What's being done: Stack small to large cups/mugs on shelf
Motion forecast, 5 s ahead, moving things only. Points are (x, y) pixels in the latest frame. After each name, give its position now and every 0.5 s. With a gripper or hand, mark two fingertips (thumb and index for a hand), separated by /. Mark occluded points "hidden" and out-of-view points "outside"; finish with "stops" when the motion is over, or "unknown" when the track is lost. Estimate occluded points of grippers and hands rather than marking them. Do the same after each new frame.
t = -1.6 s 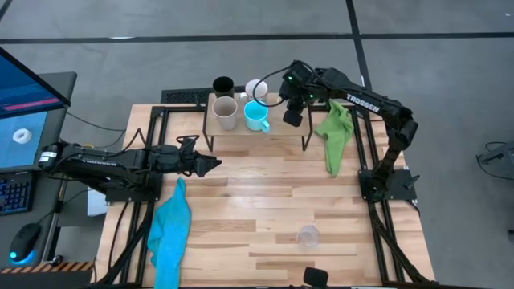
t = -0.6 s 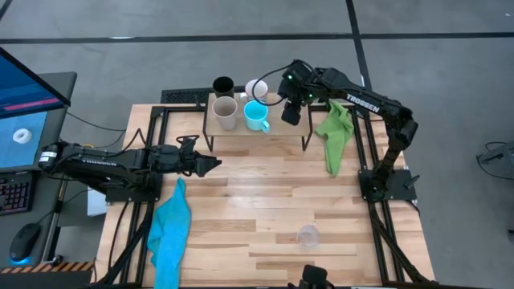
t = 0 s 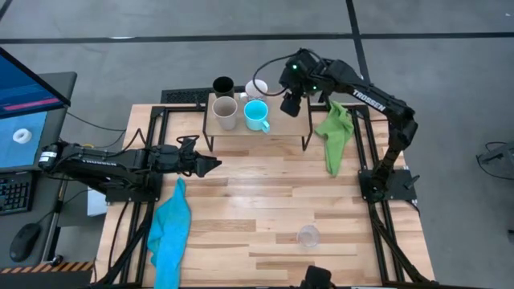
robot's right gripper: (283, 98)/(288, 89) (296, 107)/(300, 96) (316, 136)/(319, 125) (318, 214)/(319, 201) (314, 255)/(318, 241) (319, 259)/(325, 246) (304, 257)/(307, 243) (306, 249)/(308, 236) (306, 249)/(307, 235) (302, 252)/(303, 239) (305, 247)/(306, 237)

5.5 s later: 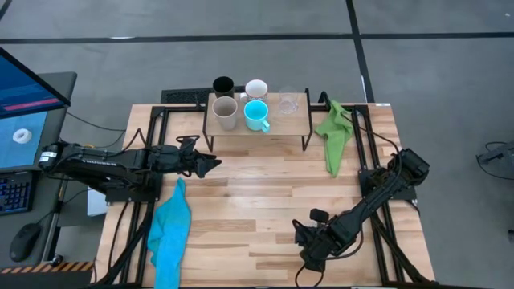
clear plastic cup: hidden hidden (308, 196) (311, 166) (311, 135) (300, 121) (293, 119) (290, 118) (290, 118) (290, 118) hidden
robot's right gripper: (307, 244)/(308, 241) (306, 243)/(306, 242) (309, 205)/(309, 205) (321, 180)/(321, 179) (320, 147)/(320, 147) (302, 129)/(302, 129) (290, 130)/(290, 129) (284, 127)/(285, 126) (284, 126)/(284, 126) (283, 127)/(285, 124) (280, 126)/(286, 119)

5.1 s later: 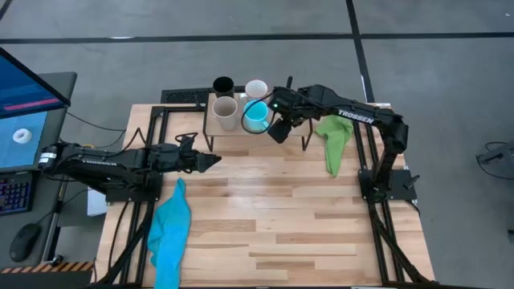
robot's left gripper: (217, 156)/(222, 157) (219, 155)/(223, 156) (212, 138)/(210, 141) (200, 128)/(200, 135) (204, 139)/(205, 147) (206, 150)/(205, 157) (204, 156)/(205, 161) (205, 162)/(205, 167) (206, 171)/(203, 182) stops
robot's right gripper: (280, 126)/(287, 119) (282, 111)/(290, 101) (337, 88)/(344, 79) (384, 106)/(388, 97) (363, 134)/(362, 125) (354, 142)/(352, 134) (346, 146)/(345, 141) (336, 160)/(335, 151) (330, 175)/(326, 165) (325, 179)/(321, 168) (324, 179)/(321, 168)

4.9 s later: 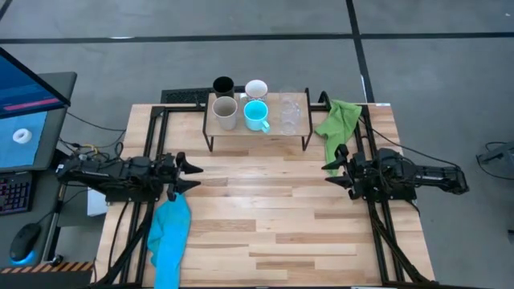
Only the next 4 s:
human hand: outside outside outside outside outside (6, 233)/(27, 233) (18, 228)/(37, 231) (20, 230)/(37, 227) (20, 232)/(31, 229)

